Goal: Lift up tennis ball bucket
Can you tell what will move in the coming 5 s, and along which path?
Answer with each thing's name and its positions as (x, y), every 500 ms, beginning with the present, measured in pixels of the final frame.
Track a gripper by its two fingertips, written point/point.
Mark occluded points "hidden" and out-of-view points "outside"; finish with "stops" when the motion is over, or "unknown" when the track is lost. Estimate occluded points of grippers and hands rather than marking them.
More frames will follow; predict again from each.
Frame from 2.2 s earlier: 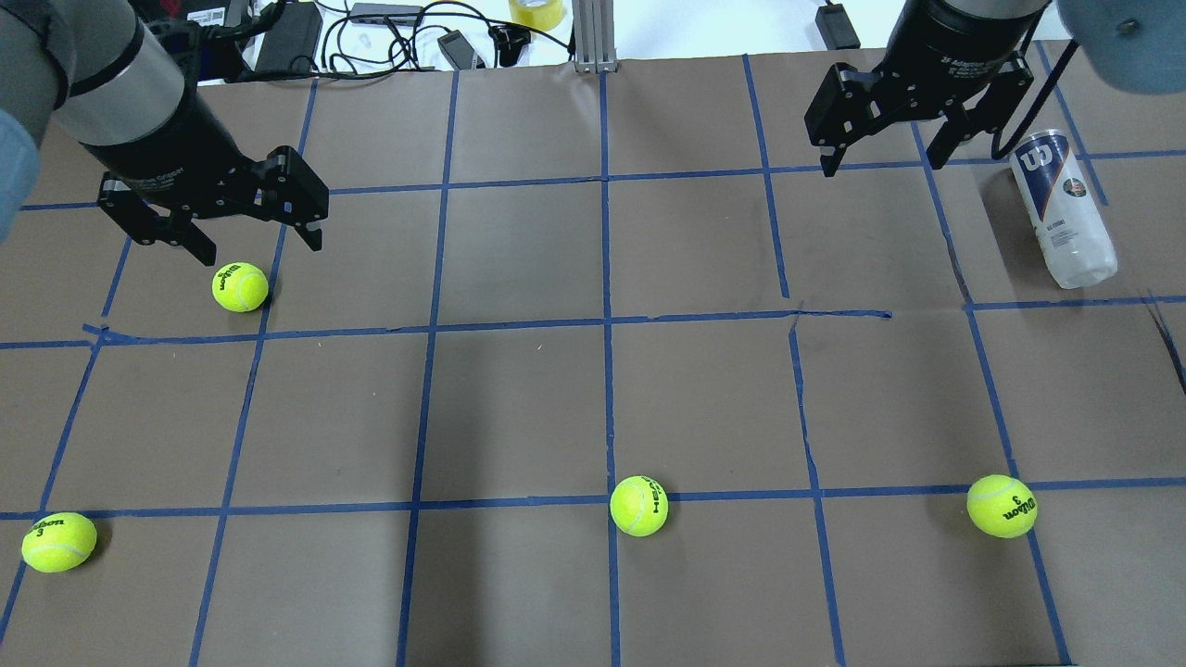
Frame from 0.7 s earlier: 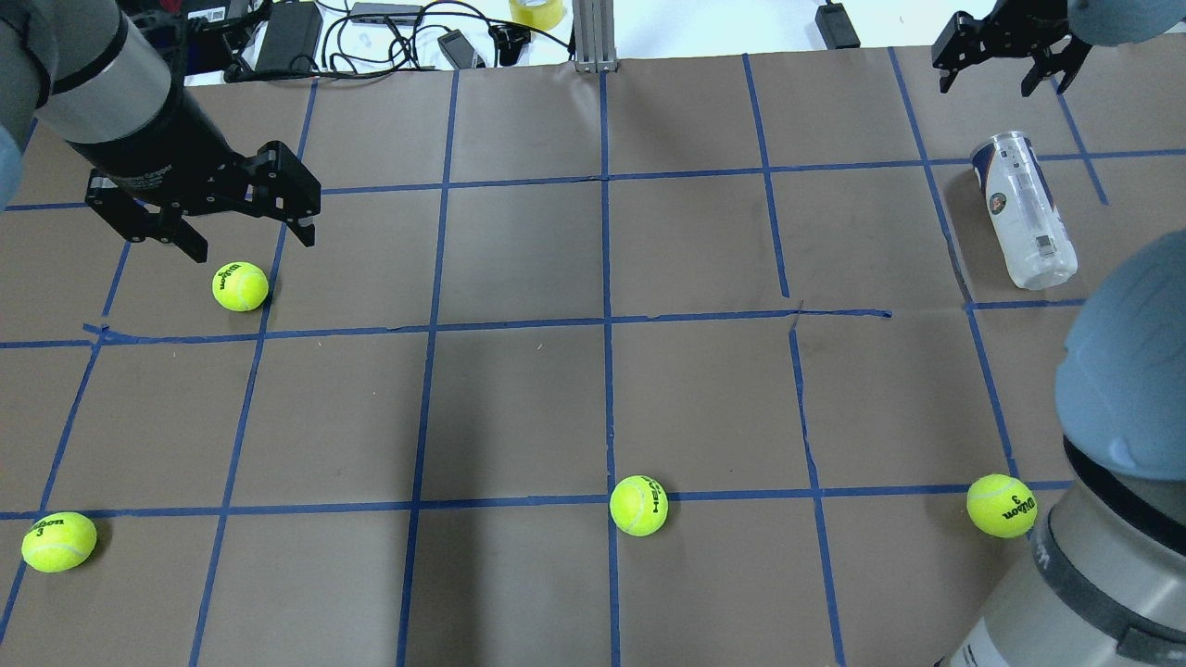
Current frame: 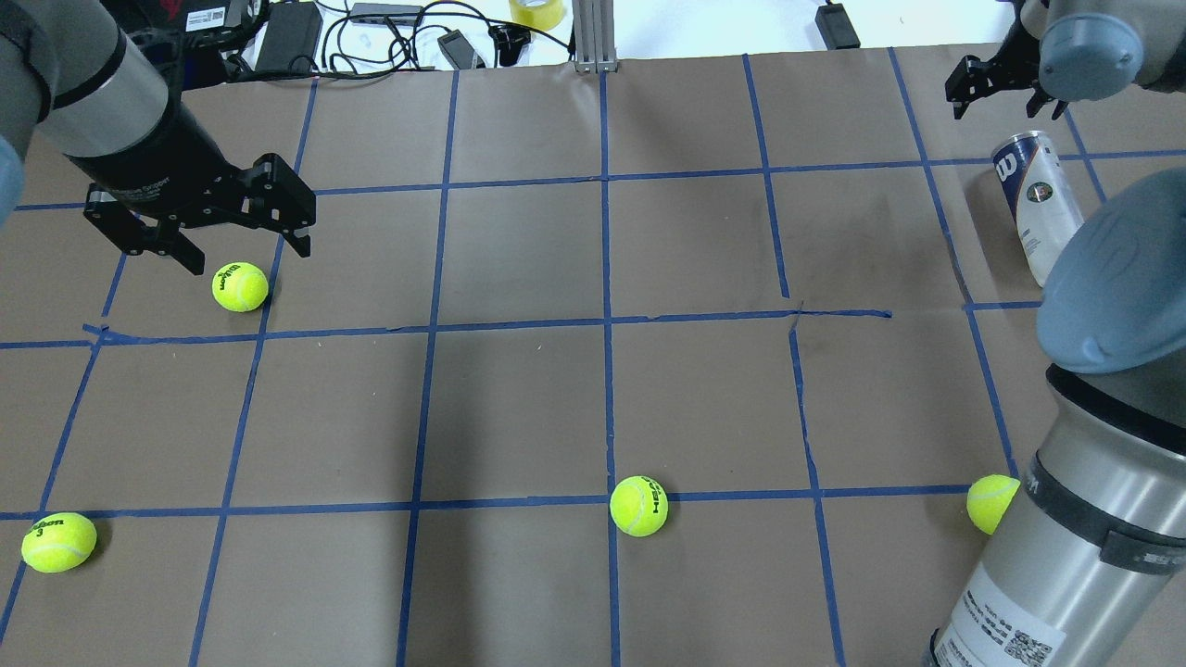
white and blue tennis ball can: (1043, 208) (1038, 209) (1034, 210) (1034, 211) (1035, 211) (1039, 213) (1009, 201) (962, 185) (824, 185) (674, 226) (604, 265)
robot's left gripper: (205, 266)/(303, 250) (205, 268)/(303, 251) (206, 268)/(304, 251) (206, 268)/(303, 252) (206, 269)/(303, 252) (208, 273)/(305, 256) (209, 276)/(306, 259) (210, 277)/(307, 260) (188, 265)/(286, 246) (155, 256)/(253, 240) (162, 266)/(259, 253)
robot's right gripper: (963, 110)/(1031, 108) (983, 128)/(1051, 125) (980, 150)/(1045, 147) (979, 159)/(1042, 154) (977, 163)/(1031, 151) (975, 167)/(1026, 153) (969, 144)/(1015, 129) (884, 140)/(926, 117) (733, 164)/(759, 123) (581, 243)/(589, 194) (515, 291)/(520, 241)

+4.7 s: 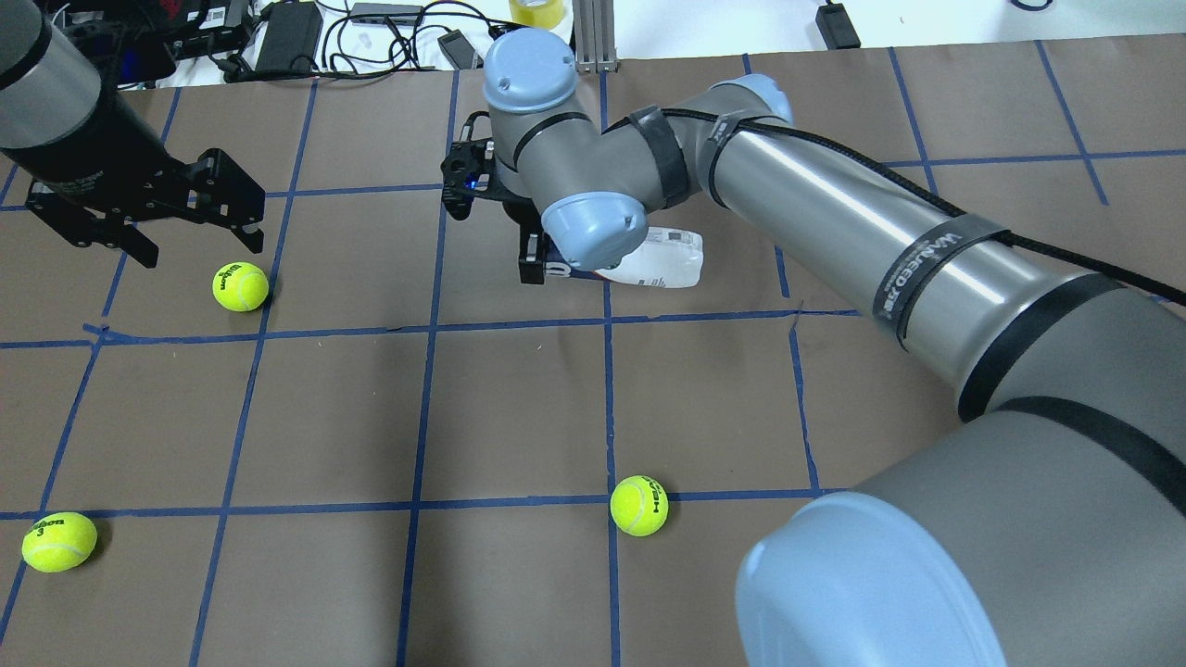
white and blue tennis ball can: (621, 252) (589, 275) (579, 280) (572, 282) (567, 283) (567, 283) (567, 283) (567, 283) (567, 283) (567, 283) (580, 280)
robot's left gripper: (157, 259)/(255, 245) (163, 268)/(261, 255) (162, 270)/(259, 255) (161, 267)/(258, 253) (185, 263)/(277, 248) (307, 248)/(375, 223) (385, 253)/(437, 224) (433, 267)/(476, 238) (475, 283)/(514, 255) (501, 287)/(539, 260) (524, 280)/(538, 270)
robot's right gripper: (542, 272)/(548, 223) (507, 299)/(512, 249) (502, 305)/(505, 256) (530, 254)/(539, 195) (642, 177)/(675, 122) (785, 123)/(863, 89) (858, 94)/(962, 74) (870, 114)/(976, 106) (905, 118)/(1020, 114) (854, 123)/(961, 125) (832, 129)/(935, 128)

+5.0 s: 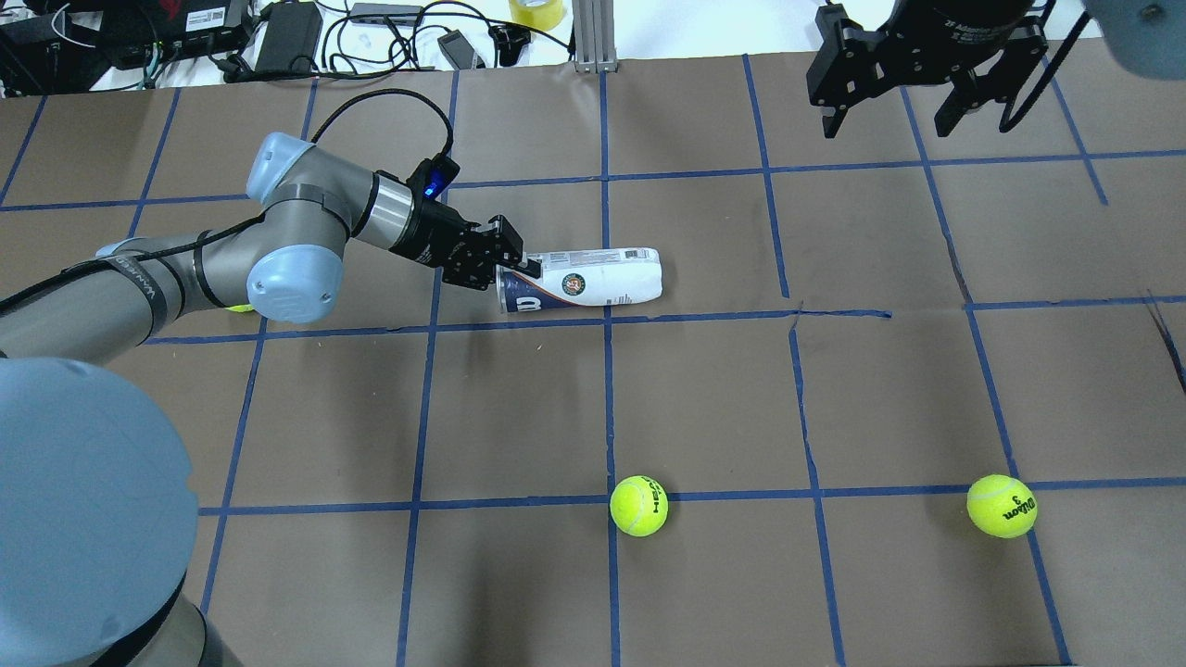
white and blue tennis ball can: (580, 280) (527, 215) (486, 179) (459, 161) (476, 193) (487, 212) stops
robot's left gripper: (525, 279)/(537, 270) (505, 195)/(510, 191) (470, 125)/(473, 122) (472, 136)/(476, 135) (492, 173)/(496, 173) (500, 195)/(504, 195) (483, 187)/(531, 193) (449, 136)/(528, 144) (296, 112)/(386, 108) (242, 177)/(334, 171) (217, 195)/(310, 188)

